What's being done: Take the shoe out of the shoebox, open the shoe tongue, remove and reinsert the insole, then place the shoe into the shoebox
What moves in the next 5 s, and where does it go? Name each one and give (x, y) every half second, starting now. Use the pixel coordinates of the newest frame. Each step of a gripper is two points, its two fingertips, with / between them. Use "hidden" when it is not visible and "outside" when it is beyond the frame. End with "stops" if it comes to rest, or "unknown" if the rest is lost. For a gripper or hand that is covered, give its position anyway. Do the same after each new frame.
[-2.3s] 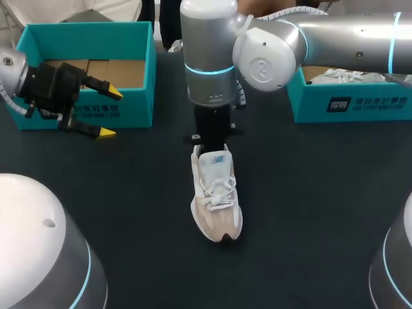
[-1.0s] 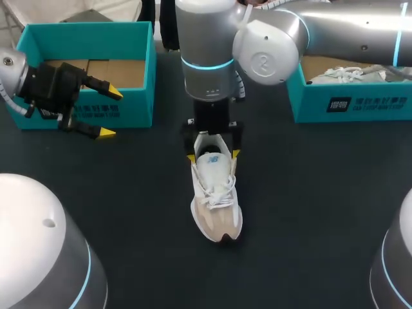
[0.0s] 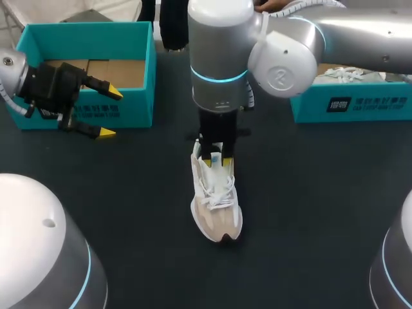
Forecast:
white and beige sneaker: (216, 189) (216, 189) (216, 189) (216, 189) (216, 189) (216, 189) (219, 189) (221, 178) (230, 143) (244, 116) (255, 101)
robot's right gripper: (211, 168)/(221, 167) (206, 165)/(218, 163) (200, 157)/(221, 143) (198, 154)/(213, 128) (206, 146)/(207, 117) (208, 149)/(209, 123) (212, 149)/(212, 136) (211, 142)/(211, 137) (221, 93)/(222, 89) (234, 68)/(234, 64) (240, 60)/(240, 56)

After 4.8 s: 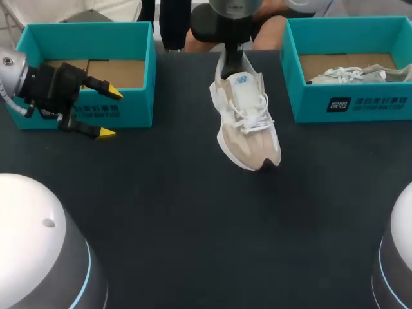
white and beige sneaker: (245, 114) (273, 82) (303, 52) (307, 49) (347, 40) (372, 39) (378, 39) (385, 29) (381, 17) (372, 10) (367, 12)
robot's right gripper: (233, 68)/(234, 64) (263, 38)/(263, 34) (293, 14)/(293, 10) (297, 15)/(297, 11) (345, 3)/outside (366, 9)/(366, 6) (383, 9)/(384, 6) (405, 3)/(408, 0) outside outside outside

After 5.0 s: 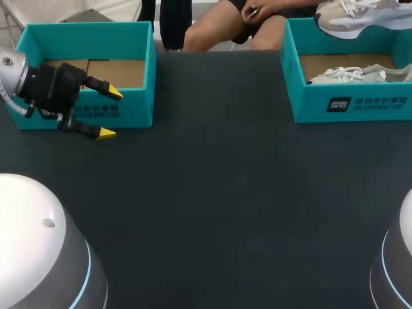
white and beige sneaker: (367, 12) (362, 14) (358, 32) (351, 44) (348, 50) (347, 54) stops
robot's right gripper: outside outside (408, 32)/outside (397, 44)/(402, 43) (394, 50)/(398, 50) (391, 57)/(395, 57) (390, 61)/(394, 60) (387, 60)/(398, 60) (384, 50)/(404, 50) (385, 38)/(411, 40) (383, 38)/outside

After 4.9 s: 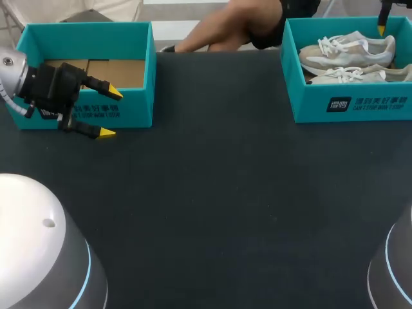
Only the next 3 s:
robot's left gripper: (120, 103)/(114, 135) (120, 103)/(114, 135) (106, 94)/(110, 121) (88, 94)/(105, 111) (84, 99)/(112, 109) (70, 117)/(99, 118) (58, 112)/(90, 111)
robot's right gripper: (383, 38)/outside (384, 41)/outside (383, 52)/outside (387, 71)/outside (391, 74)/outside (388, 84)/outside (395, 108)/outside

